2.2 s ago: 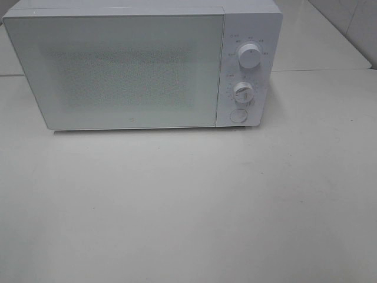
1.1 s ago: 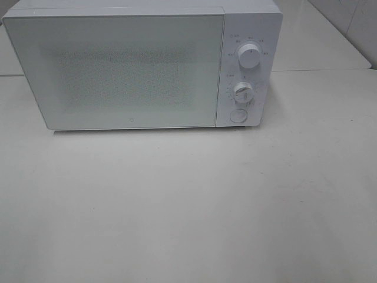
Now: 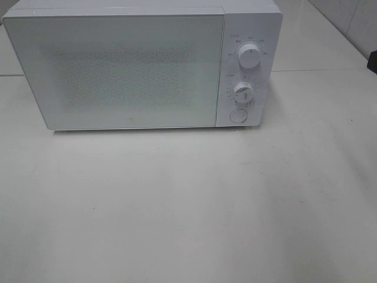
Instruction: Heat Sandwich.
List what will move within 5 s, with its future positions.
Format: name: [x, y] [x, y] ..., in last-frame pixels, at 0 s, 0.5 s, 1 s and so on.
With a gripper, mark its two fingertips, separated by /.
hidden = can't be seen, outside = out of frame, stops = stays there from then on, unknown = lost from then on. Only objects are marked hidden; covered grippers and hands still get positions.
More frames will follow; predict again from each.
black robot gripper: outside outside [315, 101]/[321, 101] [287, 125]/[293, 125] [280, 130]/[285, 132] [279, 130]/[282, 134] [278, 131]/[280, 136] [272, 130]/[273, 134] [257, 123]/[258, 128] [242, 117]/[243, 122] [235, 113]/[236, 118]

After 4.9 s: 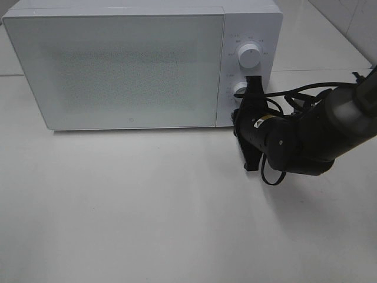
white microwave door: [123, 71] [123, 71] [123, 71] [115, 87] [96, 109] [68, 131] [57, 138] stops
black robot gripper: [234, 113]/[236, 118] [239, 112]/[240, 117] [237, 113]/[238, 117] [236, 112]/[237, 117] [235, 112]/[236, 117] [235, 111]/[236, 116] [235, 110]/[236, 115] [235, 111]/[236, 116] [233, 113]/[234, 119] [222, 125]/[224, 130] [213, 145]/[216, 150]

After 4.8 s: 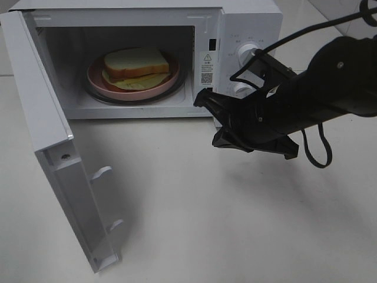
black robot gripper: [213, 140]/[216, 145] [212, 152]/[216, 158] [225, 158]/[231, 165] [243, 160]/[250, 165] [249, 160]/[255, 162] [250, 161]/[255, 162] [238, 148]/[244, 148] [211, 127]/[218, 126] [181, 115]/[188, 108] [164, 113]/[171, 94] [150, 107]/[158, 84]

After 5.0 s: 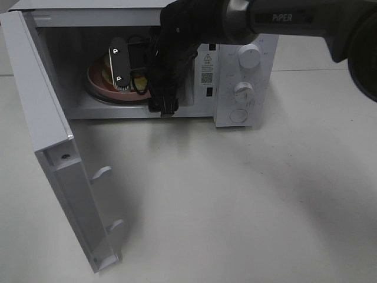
pink plate with sandwich: [134, 74] [134, 74] [138, 71] [145, 66] [144, 67] [142, 68] [140, 70] [138, 73] [137, 78] [145, 87] [156, 96]
black robot gripper: [150, 107]/[158, 84] [148, 107]/[155, 84] [148, 102]/[152, 86] [149, 96]/[150, 89] [150, 96]/[151, 89] [154, 97]/[154, 90] [158, 98]/[158, 91] [161, 101]/[160, 94] [165, 106]/[163, 99] [175, 115]/[174, 108] [189, 125]/[187, 118]

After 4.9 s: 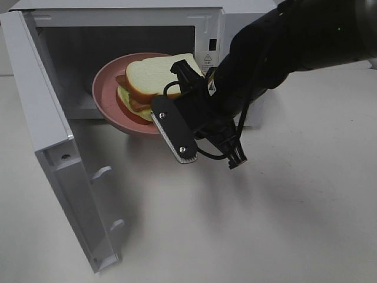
pink plate with sandwich: [152, 94] [174, 105] [196, 114] [220, 119] [251, 120] [297, 107] [330, 117] [362, 127] [375, 132] [376, 135] hidden
black robot gripper: [184, 123]/[182, 116] [210, 135]/[208, 127] [236, 146]/[234, 138] [264, 153]/[262, 145] [295, 155]/[294, 147] [333, 143]/[333, 135] [349, 152]/[349, 144] [364, 160]/[365, 152] [370, 163]/[372, 155] [369, 162]/[373, 155] [362, 161]/[368, 154]

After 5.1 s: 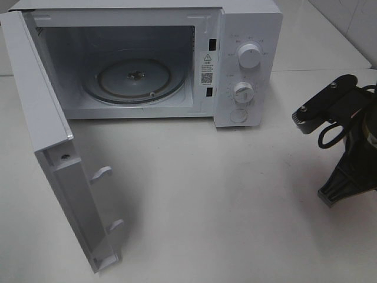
black robot gripper: [361, 160]/[366, 154] [352, 176]/[358, 170] [347, 186]/[354, 179] [342, 193]/[350, 185] [338, 193]/[352, 181] [332, 197]/[358, 176] [327, 201]/[366, 176] [326, 185]/[368, 162] [338, 169]/[373, 149] [352, 156]/[376, 140] outside

